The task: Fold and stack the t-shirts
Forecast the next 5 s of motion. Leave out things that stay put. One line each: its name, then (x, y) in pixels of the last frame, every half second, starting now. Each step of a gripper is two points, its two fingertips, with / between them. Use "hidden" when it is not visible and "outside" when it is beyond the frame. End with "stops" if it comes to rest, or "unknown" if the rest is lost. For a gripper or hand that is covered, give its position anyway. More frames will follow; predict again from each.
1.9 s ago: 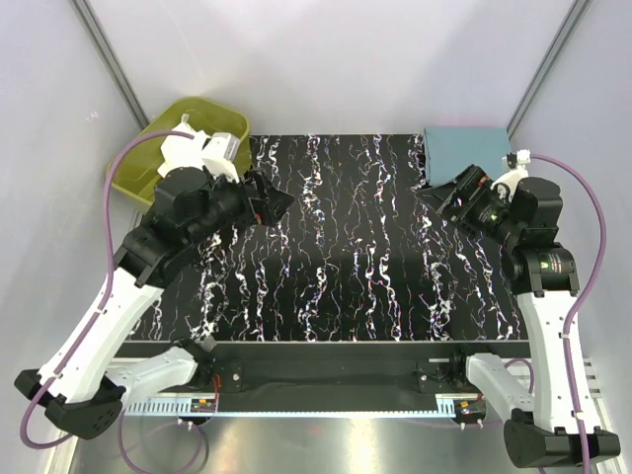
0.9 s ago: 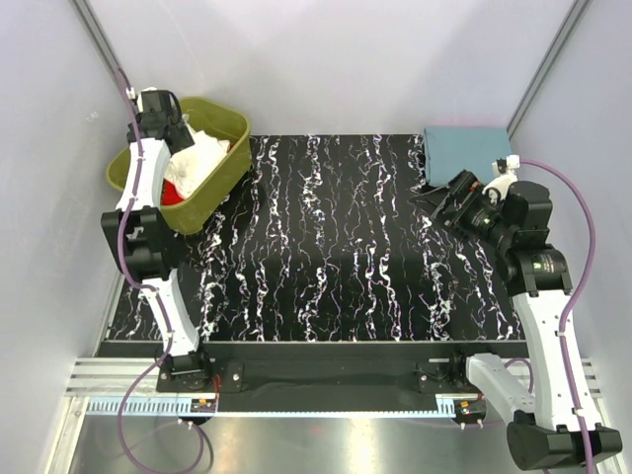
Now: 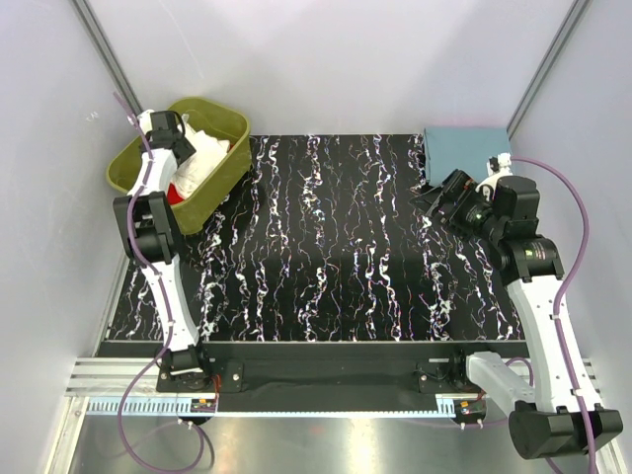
white t-shirt with robot arm print: (194, 163) (196, 160) (208, 144) (218, 136) (278, 109) (323, 271) (329, 299) (331, 307) (334, 285) (333, 287) (345, 300)
robot's left gripper: (169, 167)/(184, 154) (186, 136)/(186, 136) (212, 112)/(212, 112) (233, 92)/(233, 92) (273, 56)/(273, 56) (295, 181)/(297, 180) (277, 263)/(300, 262) (294, 293)/(314, 294) (300, 242)/(300, 242) (247, 235)/(247, 235) (269, 302)/(269, 302)
robot's right gripper: (412, 201)/(435, 217) (412, 203)/(435, 218) (417, 205)/(440, 218) (419, 211)/(441, 223) (421, 219)/(444, 232) (417, 229)/(440, 244) (389, 278)/(409, 295) (367, 292)/(388, 304) (395, 233)/(395, 233) (431, 243)/(431, 243) (405, 271)/(420, 277)

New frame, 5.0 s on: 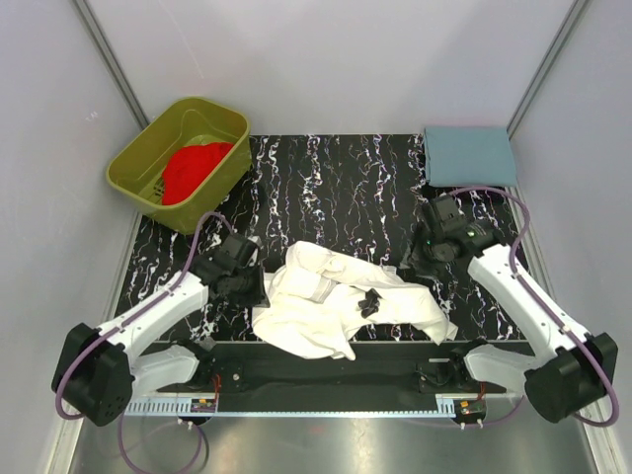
white t-shirt with robot arm print: (346, 301) (346, 301) (346, 301) (346, 301) (346, 300) (354, 295) (358, 293) (361, 287) (368, 286) (372, 283) (370, 279)
robot's left gripper: (269, 303)/(269, 303) (271, 301)/(271, 301) (273, 299)/(273, 299) (273, 299)/(273, 299) (276, 277)/(276, 277) (281, 223)/(296, 221) (280, 270)/(298, 274) (297, 298)/(320, 312) (313, 300)/(313, 300) (305, 256)/(305, 256) (273, 235)/(292, 236)
robot's right gripper: (401, 266)/(416, 273) (337, 256)/(351, 261) (335, 264)/(346, 270) (332, 266)/(343, 266) (359, 244)/(359, 244) (416, 220)/(416, 220) (416, 202)/(416, 202) (408, 198)/(408, 198) (428, 206)/(428, 206) (467, 198)/(467, 198) (397, 177)/(397, 177)

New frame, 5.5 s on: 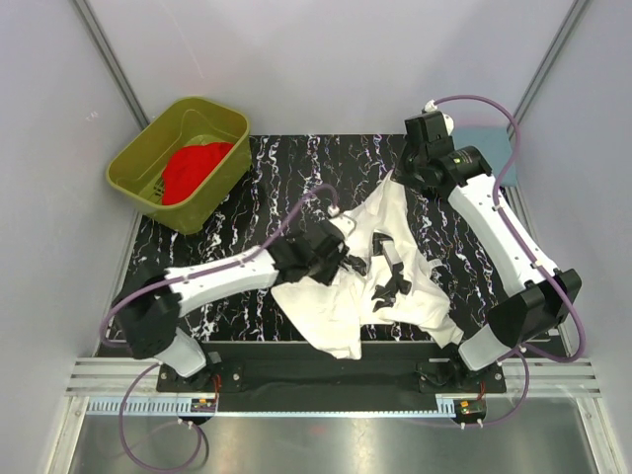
white t-shirt with robot arm print: (367, 275) (367, 275) (367, 275) (367, 275) (367, 232) (363, 206) (366, 237) (337, 228) (348, 221) (369, 290) (351, 286)
robot's left gripper: (324, 267)/(334, 273) (332, 276)/(344, 284) (331, 276)/(342, 284) (335, 281)/(335, 281) (297, 182)/(297, 182) (110, 125)/(110, 125) (209, 163)/(209, 163) (212, 130)/(212, 130) (153, 136)/(153, 136) (155, 178)/(155, 178) (234, 182)/(234, 182)
robot's right gripper: (396, 177)/(396, 177) (399, 178)/(399, 178) (401, 178)/(401, 178) (401, 178)/(401, 178) (422, 138)/(422, 138) (588, 126)/(588, 126) (559, 152)/(559, 152) (454, 107)/(454, 107) (511, 110)/(511, 110) (607, 233)/(607, 233) (438, 142)/(438, 142)

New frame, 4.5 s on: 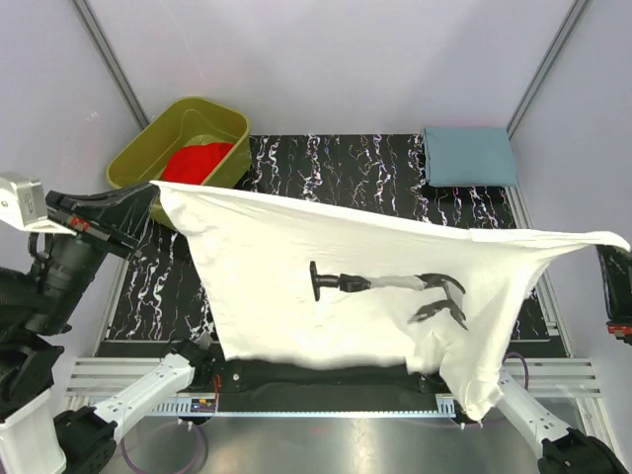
white t-shirt with robot arm print: (369, 290) (351, 286) (327, 253) (327, 250) (327, 247) (327, 259) (326, 265) (323, 268) stops
robot's left gripper: (155, 178)/(155, 178) (234, 182)/(234, 182) (228, 183)/(228, 183) (217, 178)/(217, 178) (218, 181)/(218, 181) (215, 191)/(215, 191) (211, 224)/(211, 224) (207, 238)/(207, 238) (195, 239)/(211, 239) (242, 243)/(260, 241) (245, 249)/(263, 246)
robot's right gripper: (607, 233)/(607, 233) (438, 142)/(438, 142) (383, 151)/(383, 151) (383, 140)/(383, 140) (400, 162)/(400, 162) (408, 191)/(408, 191) (399, 223)/(399, 223) (392, 228)/(396, 229) (413, 213)/(422, 217) (422, 212)/(435, 219) (424, 211)/(434, 217)

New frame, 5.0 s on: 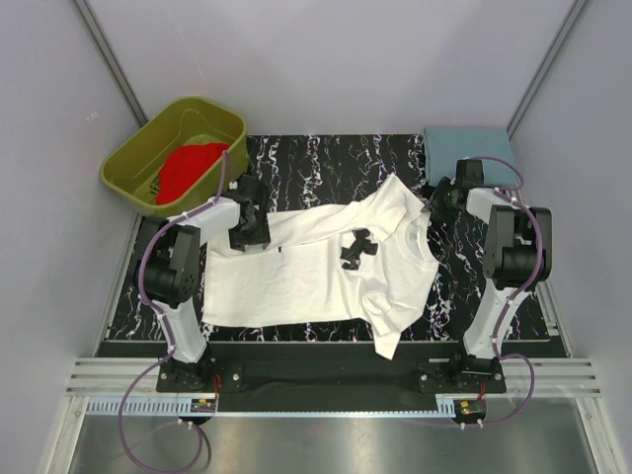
robot's left gripper: (245, 249)/(263, 246) (244, 249)/(263, 246) (247, 247)/(270, 242) (221, 242)/(245, 236) (209, 254)/(233, 245) (213, 248)/(234, 239) (214, 244)/(231, 235) (209, 247)/(226, 238) (211, 261)/(225, 248) (217, 249)/(217, 249) (215, 242)/(215, 242)
robot's right gripper: (424, 211)/(433, 217) (441, 220)/(441, 220) (451, 223)/(453, 224) (440, 208)/(449, 214) (408, 226)/(419, 233) (395, 235)/(404, 244) (391, 239)/(399, 247) (393, 239)/(399, 245) (393, 239)/(399, 244) (396, 236)/(396, 236) (401, 233)/(401, 233)

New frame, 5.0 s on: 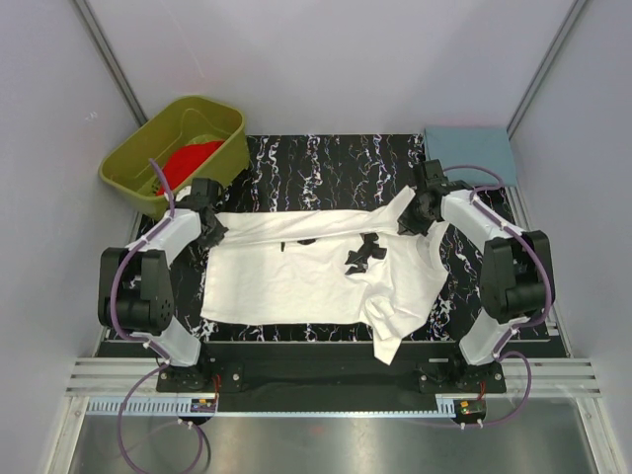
robot's left gripper: (215, 243)/(215, 243) (212, 246)/(212, 246) (210, 250)/(210, 250) (203, 260)/(217, 251) (208, 255)/(226, 243) (244, 243)/(262, 231) (262, 247)/(278, 235) (262, 245)/(279, 232) (261, 245)/(278, 232) (259, 244)/(276, 231) (319, 243)/(337, 237)
robot's right gripper: (401, 233)/(401, 233) (396, 253)/(396, 253) (398, 252)/(398, 252) (395, 244)/(404, 249) (418, 211)/(430, 219) (428, 211)/(434, 214) (422, 219)/(427, 223) (423, 225)/(424, 225) (432, 221)/(432, 221) (435, 241)/(435, 241) (429, 241)/(429, 241)

